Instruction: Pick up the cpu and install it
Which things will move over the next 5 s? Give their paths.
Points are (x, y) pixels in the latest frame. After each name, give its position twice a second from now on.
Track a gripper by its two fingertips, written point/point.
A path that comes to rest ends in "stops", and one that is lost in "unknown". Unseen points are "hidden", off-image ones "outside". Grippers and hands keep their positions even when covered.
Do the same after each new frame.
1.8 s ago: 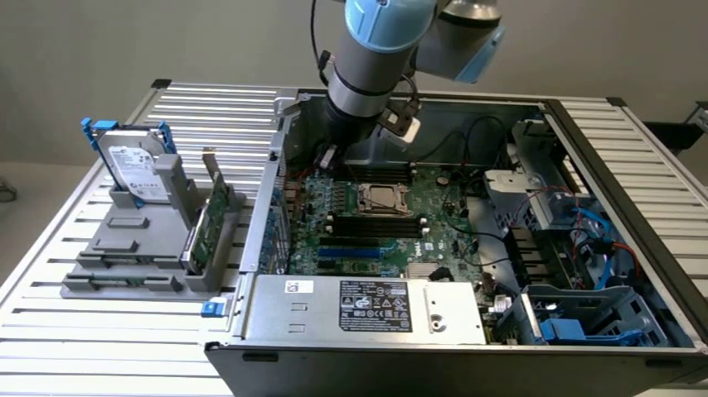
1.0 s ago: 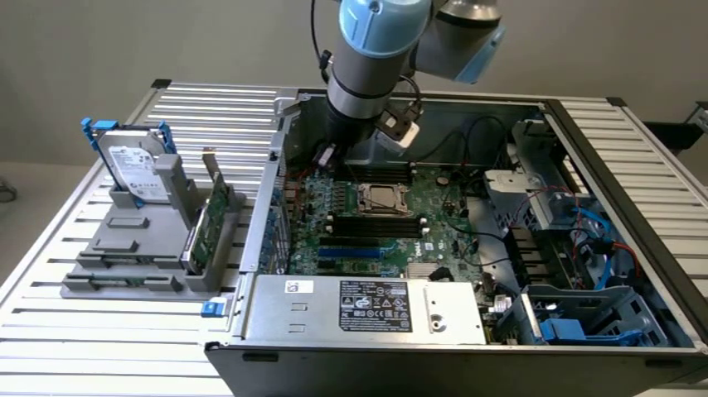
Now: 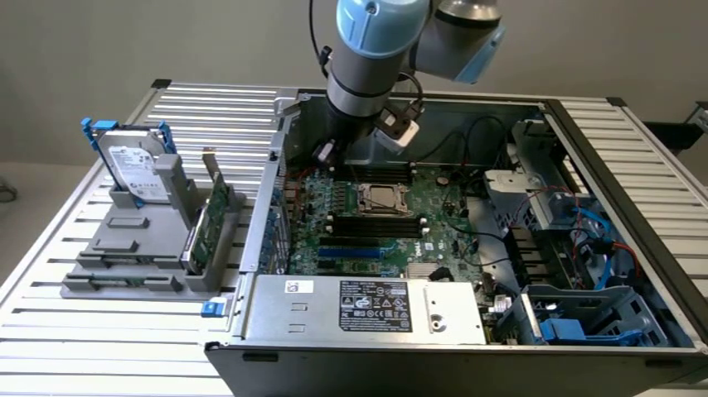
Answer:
metal CPU socket lever: (355, 174) (356, 174) (357, 174) (358, 173) (359, 173) (361, 173) (364, 174) (366, 174) stops
gripper: (338, 159)/(338, 158) (340, 158)/(340, 158) (343, 158)/(343, 158) (347, 157)/(347, 157) (351, 157)/(351, 157) (355, 157)/(355, 157) (358, 158)/(358, 158) (361, 159)/(361, 159) (363, 161)/(363, 161) stops

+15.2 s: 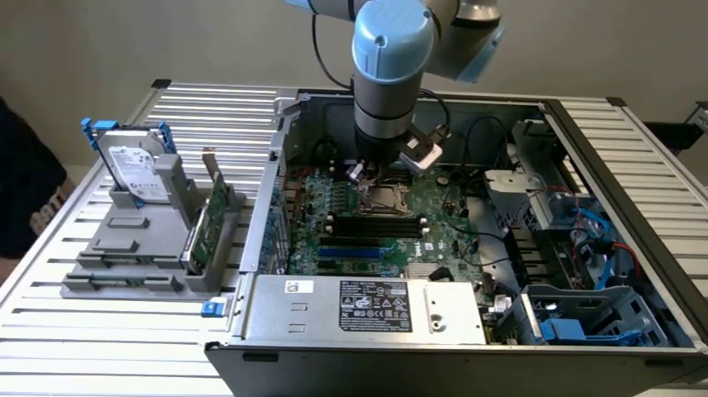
gripper: (376, 180)/(376, 180) (376, 176)/(376, 176) (373, 174)/(374, 174) (368, 174)/(369, 174) stops

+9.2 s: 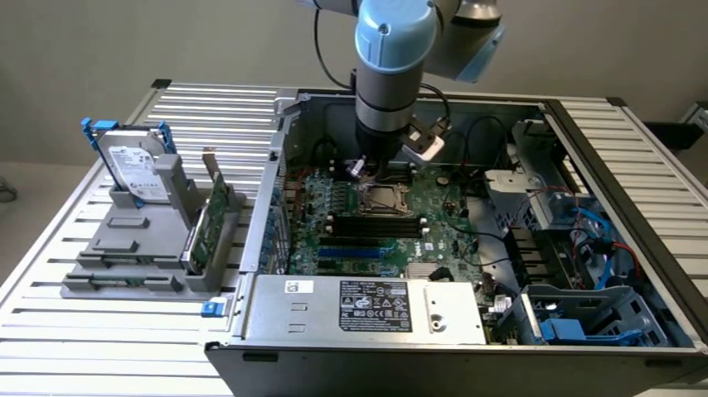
gripper: (375, 178)/(376, 178) (377, 181)/(377, 180) (377, 181)/(377, 180) (375, 179)/(375, 179) (370, 178)/(370, 178) (365, 176)/(366, 175) stops

